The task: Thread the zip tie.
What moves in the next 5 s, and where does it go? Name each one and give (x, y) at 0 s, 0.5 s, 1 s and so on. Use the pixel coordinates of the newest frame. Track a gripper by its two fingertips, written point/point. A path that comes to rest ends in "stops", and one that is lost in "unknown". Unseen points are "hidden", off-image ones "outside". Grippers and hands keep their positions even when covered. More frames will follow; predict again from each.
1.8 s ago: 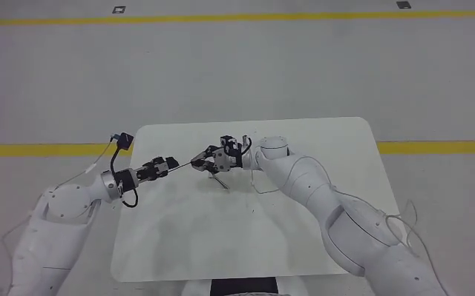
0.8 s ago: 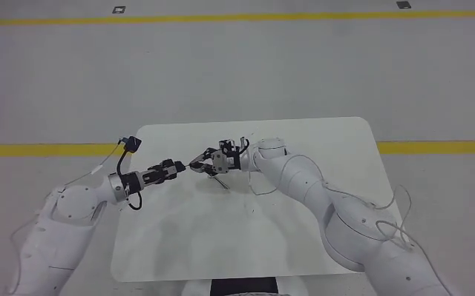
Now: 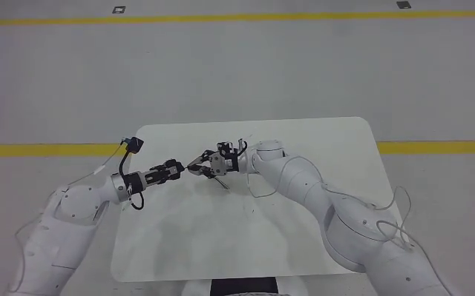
black zip tie: (175, 170) (175, 171) (174, 171) (172, 170) (164, 168) (154, 166) (144, 164) stops
robot's left gripper: (180, 167)/(183, 167) (182, 167)/(182, 167) (183, 167)/(184, 167) (180, 166)/(180, 166) (174, 165)/(174, 165) (167, 167)/(167, 167) (149, 160)/(149, 160) (145, 158)/(145, 158) stops
robot's right gripper: (187, 165)/(187, 166) (186, 167)/(186, 168) (186, 166)/(186, 167) (187, 162)/(188, 168) (207, 120)/(203, 161) (207, 121)/(202, 158) (210, 125)/(212, 156) (205, 129)/(219, 149) (206, 156)/(239, 155) (207, 166)/(240, 152) (207, 178)/(238, 159)

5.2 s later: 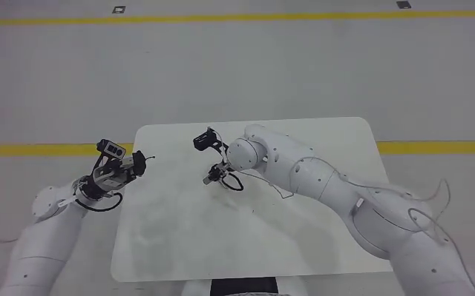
robot's right gripper: (202, 184)/(232, 162) (200, 189)/(228, 165) (203, 194)/(229, 167) (213, 184)/(220, 177) (216, 182)/(218, 180) (217, 181)/(220, 179) stops

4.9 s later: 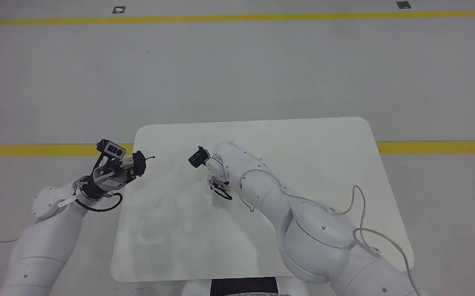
black zip tie: (141, 162) (141, 162) (141, 162) (141, 162) (141, 162) (141, 162) (143, 163) (145, 164) (148, 165) (156, 164) (160, 161)
black zip tie: (219, 181) (219, 181) (219, 181) (217, 178) (215, 175) (214, 172) (210, 162) (206, 152) (201, 142) (192, 139) (189, 134)
robot's left gripper: (145, 158)/(145, 158) (145, 158)/(145, 158) (145, 158)/(145, 158) (145, 158)/(145, 158) (145, 158)/(145, 158) (145, 158)/(145, 158) (145, 158)/(145, 158) (146, 158)/(145, 158) (152, 161)/(152, 160) (161, 161)/(161, 161) (169, 160)/(169, 160)
robot's right gripper: (219, 184)/(222, 181) (218, 183)/(223, 179) (221, 183)/(222, 182) (221, 180)/(221, 179) (216, 176)/(216, 175) (212, 172)/(212, 172) (208, 163)/(208, 163) (207, 161)/(208, 161) (198, 141)/(198, 141) (191, 136)/(191, 136) (186, 131)/(186, 131)

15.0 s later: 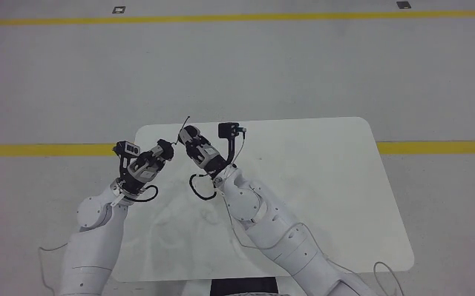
black zip tie: (166, 149) (166, 149) (165, 149) (164, 149) (165, 150) (166, 150) (166, 149) (166, 148) (165, 147) (164, 146) (157, 143)
black zip tie: (182, 130) (180, 134) (180, 135) (183, 132) (184, 130) (185, 129) (185, 128) (185, 126) (186, 124) (188, 122) (193, 119)
robot's right gripper: (180, 130)/(180, 130) (178, 129)/(178, 129) (179, 137)/(179, 137) (182, 131)/(182, 131) (184, 128)/(185, 128) (183, 129)/(183, 129) (184, 127)/(184, 127) (183, 128)/(183, 127) (184, 124)/(184, 124) (186, 122)/(186, 122) (194, 118)/(194, 118)

